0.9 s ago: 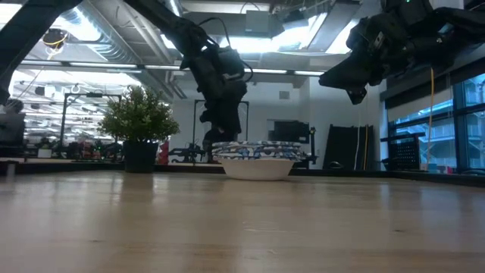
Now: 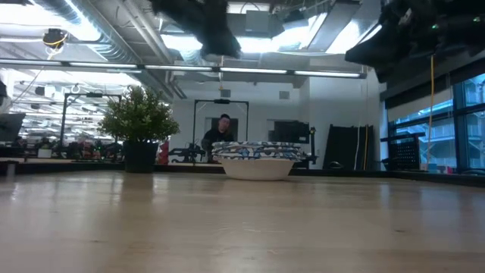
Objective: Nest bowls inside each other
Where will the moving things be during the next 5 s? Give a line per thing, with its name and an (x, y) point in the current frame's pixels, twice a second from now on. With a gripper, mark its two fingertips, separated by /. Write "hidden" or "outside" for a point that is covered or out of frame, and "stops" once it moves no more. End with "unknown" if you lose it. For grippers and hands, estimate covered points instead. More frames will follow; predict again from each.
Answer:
robot's left gripper: (239, 56)/(241, 51) (186, 38)/(187, 31) (160, 63)/(160, 56) (156, 72)/(155, 66) (152, 79)/(154, 75) (149, 83)/(152, 80) stops
robot's right gripper: (345, 57)/(344, 59) (358, 56)/(357, 58) (357, 79)/(356, 81) (356, 74)/(355, 76) (355, 85)/(355, 86) stops

